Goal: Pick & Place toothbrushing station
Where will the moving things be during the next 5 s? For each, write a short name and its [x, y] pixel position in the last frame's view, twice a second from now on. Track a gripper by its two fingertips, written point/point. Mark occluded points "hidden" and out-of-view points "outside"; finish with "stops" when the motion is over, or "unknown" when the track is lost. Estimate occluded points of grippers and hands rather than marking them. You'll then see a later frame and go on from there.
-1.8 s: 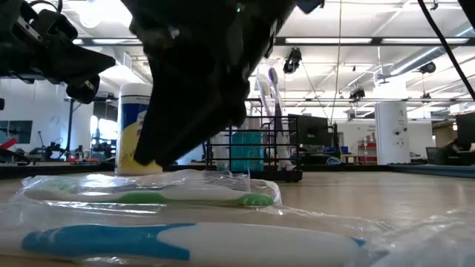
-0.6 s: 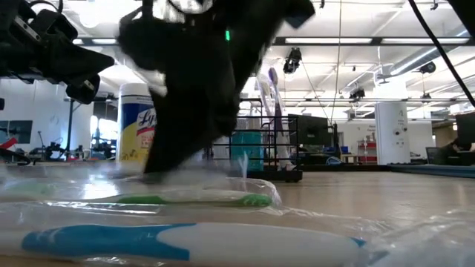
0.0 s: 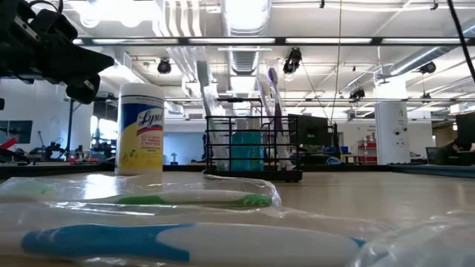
wrapped gray toothbrush: hidden hidden hidden [390, 19] [392, 19] [399, 15] [405, 21] [403, 21] [390, 14] [355, 6] [317, 5]
robot's left gripper: [110, 70]/[109, 69] [110, 70]/[109, 69] [112, 66]/[111, 65] [112, 67]/[111, 66] [113, 45]/[113, 45] [108, 14]/[107, 13] [113, 23]/[112, 22] [141, 8]/[141, 8] outside outside outside
robot's right gripper: outside outside outside outside [380, 1]/[379, 2] outside [395, 9]/[394, 10] [392, 9]/[391, 10] outside outside outside

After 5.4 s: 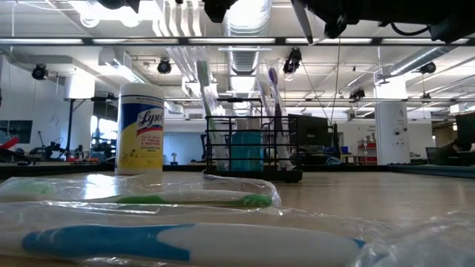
wrapped gray toothbrush: [302, 11] [302, 12] [301, 12] [295, 10] [284, 11] [281, 26] [280, 47] [282, 74] [286, 101] [290, 108] [292, 110]
robot's left gripper: outside outside outside outside outside outside [274, 27]/[275, 26] [279, 57]/[280, 56] [284, 86]/[285, 85] [286, 86]/[290, 83] [275, 50]/[282, 41]
robot's right gripper: outside outside outside outside outside/[293, 4] [345, 4]/[345, 5] [365, 3]/[365, 3] stops

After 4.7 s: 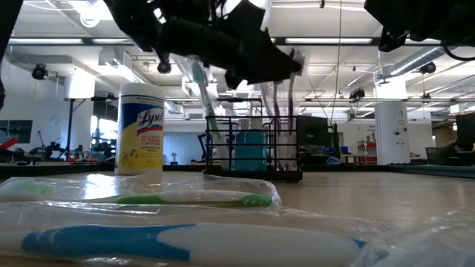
robot's left gripper: [285, 70]/[291, 63] outside outside [110, 28]/[110, 27] [97, 40]/[96, 40] [99, 56]/[99, 56] stops
robot's right gripper: [365, 3]/[365, 3] [365, 6]/[365, 6] [365, 7]/[365, 7] [362, 15]/[362, 15] [364, 14]/[364, 15] [366, 27]/[366, 27] [363, 34]/[362, 34] [372, 22]/[372, 23] [375, 39]/[375, 39] [368, 11]/[368, 11] [372, 16]/[372, 16]

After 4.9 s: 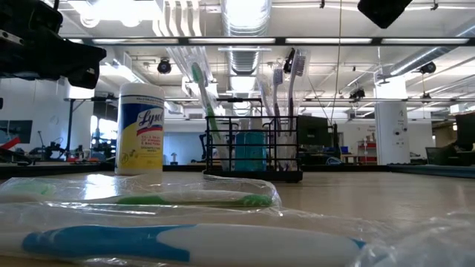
wrapped blue and white toothbrush: [427, 246] [427, 246] [427, 246] [427, 246] [435, 199] [407, 26] [312, 11] [295, 26] [290, 26] [287, 27] [283, 21]
robot's left gripper: [101, 57]/[99, 56] [101, 56]/[100, 55] [101, 55]/[100, 55] [100, 55]/[99, 55] [100, 55]/[99, 55] [101, 55]/[100, 54] [102, 42]/[101, 42] [125, 41]/[125, 41] [172, 15]/[172, 13] [229, 4]/outside outside
robot's right gripper: [367, 11]/[367, 11] outside outside outside outside [396, 9]/[393, 10] outside [291, 17]/[290, 17] [284, 30]/[284, 30] [283, 24]/[283, 24] [278, 21]/[278, 22]

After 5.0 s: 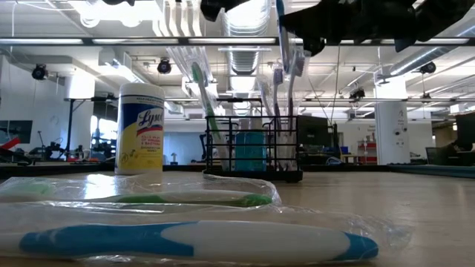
wrapped blue and white toothbrush: [283, 21] [282, 19] [281, 17] [281, 16] [271, 14] [219, 9] [173, 12] [158, 26] [147, 36] [154, 19] [198, 10]
robot's left gripper: outside outside [269, 1]/outside outside outside outside outside [149, 7]/[148, 7] [144, 26]/[144, 26] [137, 2]/[136, 1] outside
robot's right gripper: [278, 21]/[278, 22] [278, 18]/[278, 18] [278, 15]/[277, 15] [276, 12]/[276, 12] [278, 8]/[276, 12] outside outside [348, 7]/[348, 7] [351, 12]/[351, 12] [349, 24]/[349, 24] [348, 26]/[348, 26]

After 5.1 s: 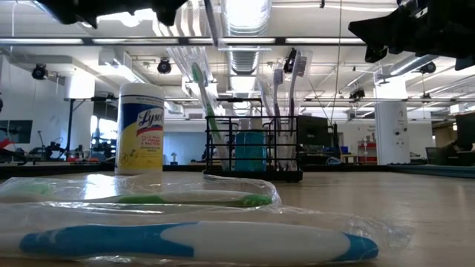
wrapped blue and white toothbrush: [211, 11] [212, 36] [207, 65] [215, 84] [219, 101] [221, 113] [220, 117] stops
robot's left gripper: outside [208, 34]/[208, 33] [204, 49]/[204, 49] [214, 68]/[213, 67] [219, 91]/[219, 91] [220, 103]/[220, 102] [221, 107]/[220, 106] [223, 98]/[219, 93] [208, 43]/[202, 36] [157, 23]/[155, 21] [137, 37]/[137, 37]

